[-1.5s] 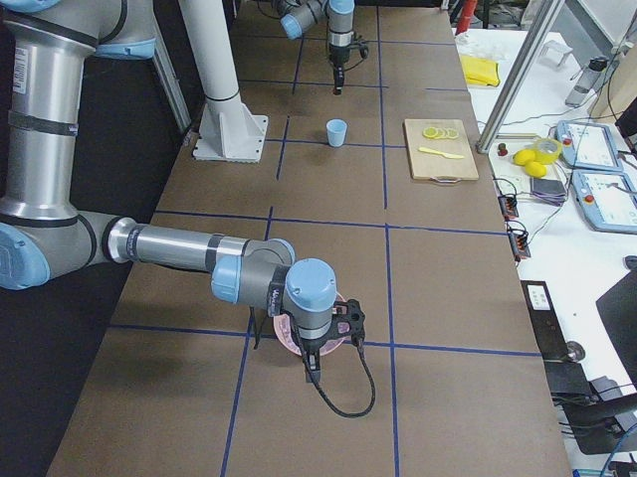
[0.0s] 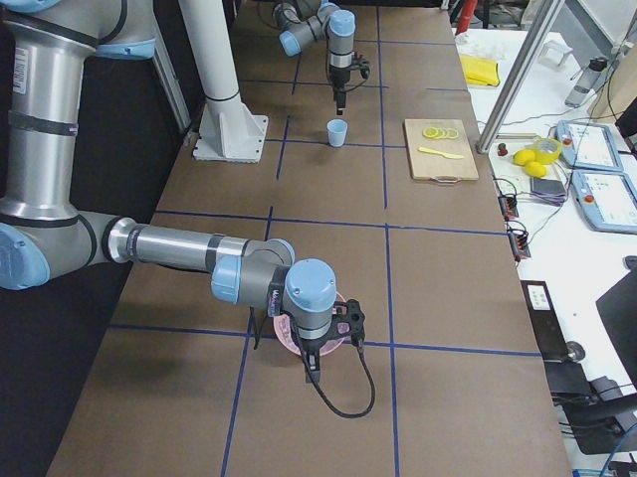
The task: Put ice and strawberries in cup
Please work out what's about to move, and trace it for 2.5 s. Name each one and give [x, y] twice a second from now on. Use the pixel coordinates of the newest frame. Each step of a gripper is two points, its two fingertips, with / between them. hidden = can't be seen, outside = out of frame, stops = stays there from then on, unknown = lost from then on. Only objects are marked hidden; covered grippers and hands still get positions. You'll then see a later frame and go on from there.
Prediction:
robot's left gripper: [333, 106]/[335, 119] [357, 75]/[354, 88] [378, 26]/[371, 36] outside/[368, 2] outside outside

